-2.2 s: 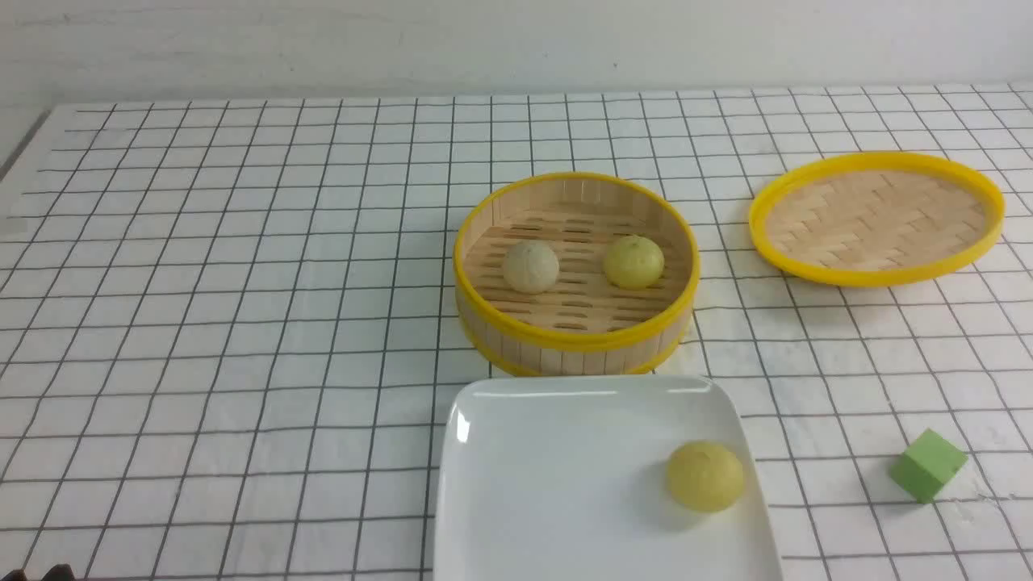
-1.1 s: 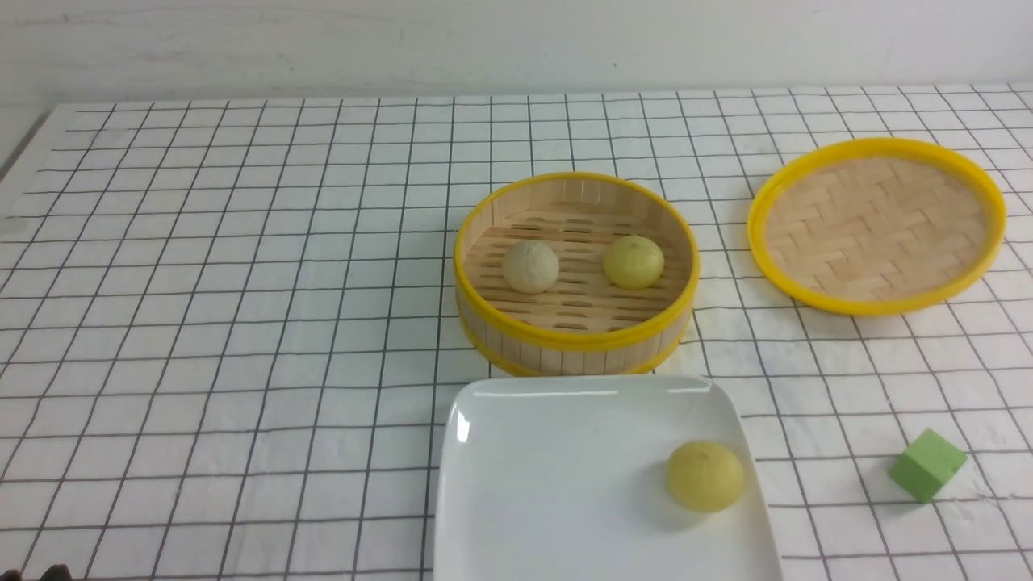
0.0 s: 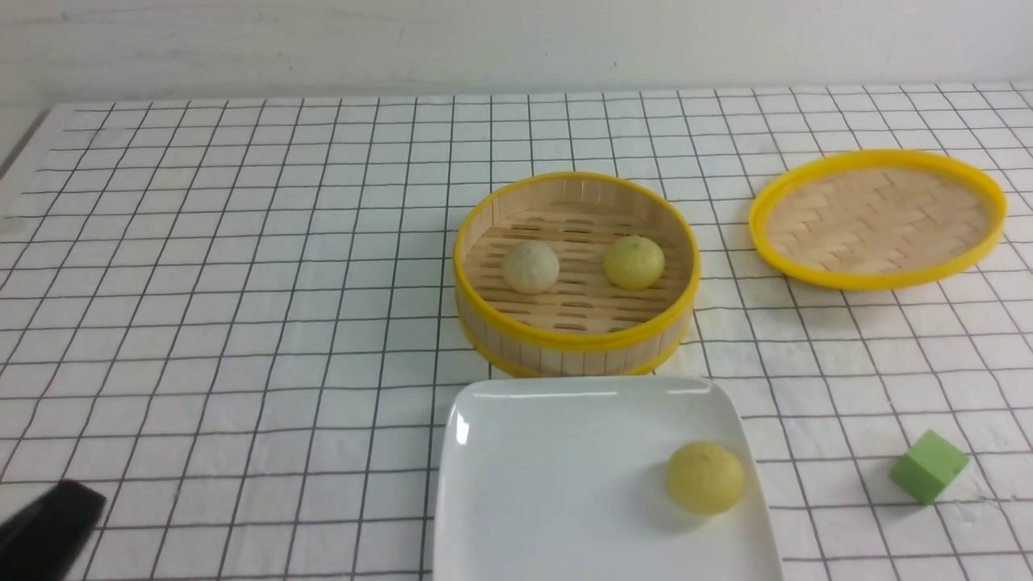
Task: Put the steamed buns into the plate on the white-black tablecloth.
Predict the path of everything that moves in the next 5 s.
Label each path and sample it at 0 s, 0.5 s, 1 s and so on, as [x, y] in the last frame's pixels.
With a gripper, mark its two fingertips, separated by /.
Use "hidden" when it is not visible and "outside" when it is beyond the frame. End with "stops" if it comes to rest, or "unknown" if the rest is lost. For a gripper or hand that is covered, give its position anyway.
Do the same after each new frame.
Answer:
yellow steamed bun: [633, 261] [633, 261] [633, 261] [633, 263] [667, 252] [710, 369] [698, 578] stops
off-white steamed bun: [529, 266] [529, 266] [529, 266] [529, 266] [529, 266] [529, 266] [529, 266] [529, 266] [529, 266] [529, 266] [508, 206]
robot's left gripper: [89, 516]/[91, 507] [217, 563]/[217, 563] [243, 510]/[281, 493] [239, 512]/[289, 490] [246, 508]/[282, 492] [249, 502]/[282, 487] [248, 494]/[281, 479] [232, 428]/[247, 423] [406, 278]/[417, 277] [518, 244]/[569, 248] [527, 258]/[532, 258]
robot's right gripper: outside outside [734, 400]/[759, 391] [623, 252]/[661, 239] [639, 234]/[642, 233] [697, 474]/[701, 472] [677, 574]/[705, 557] [888, 487]/[913, 464] outside outside outside

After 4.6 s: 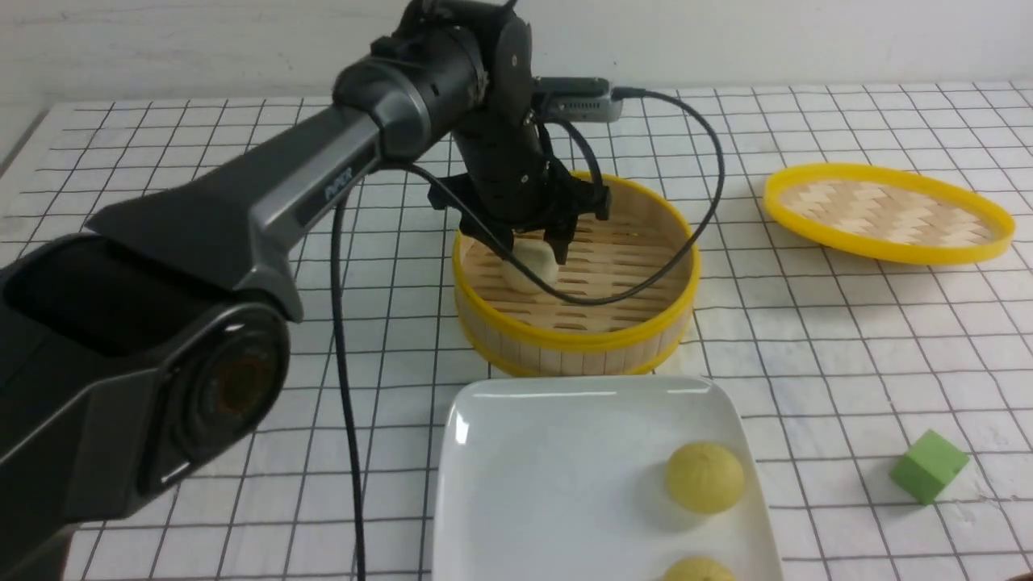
off-white steamed bun: [529, 266] [502, 191] [487, 198] [514, 470] [527, 479] stops
robot's left gripper: [517, 252]/[567, 256] [530, 214]/[533, 214] [469, 278]/[474, 279] [489, 455]/[543, 465] [498, 357]/[576, 367] [529, 359]/[530, 360] [524, 365]/[525, 365] [510, 367]/[510, 367] [483, 347]/[483, 347] [415, 256]/[415, 256] [161, 371]/[163, 372]

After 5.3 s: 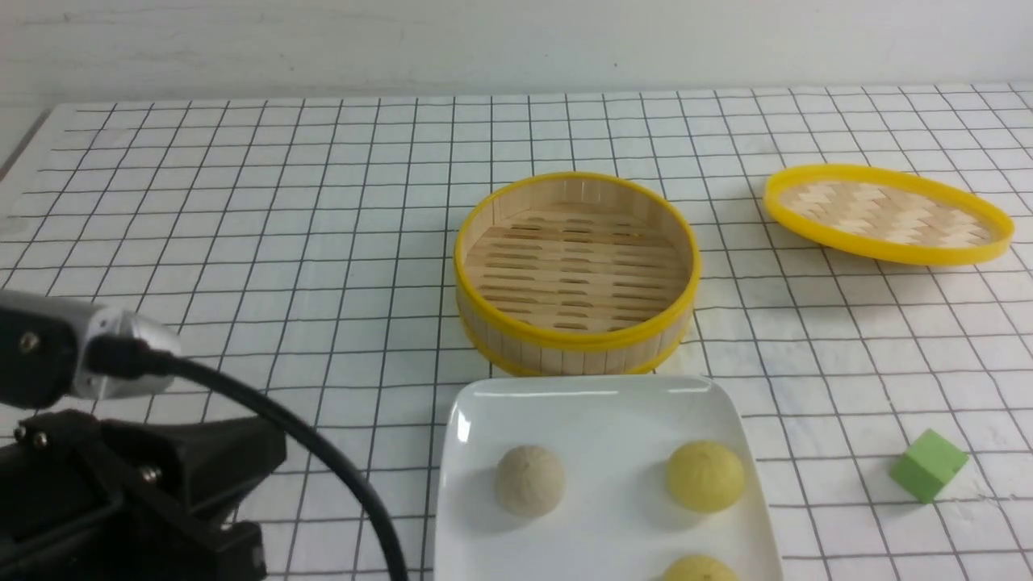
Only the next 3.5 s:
robot's left gripper: [270, 433]/[273, 433] [274, 484]/[278, 485] [245, 486]/[251, 488] [98, 569]/[108, 570] outside outside stops

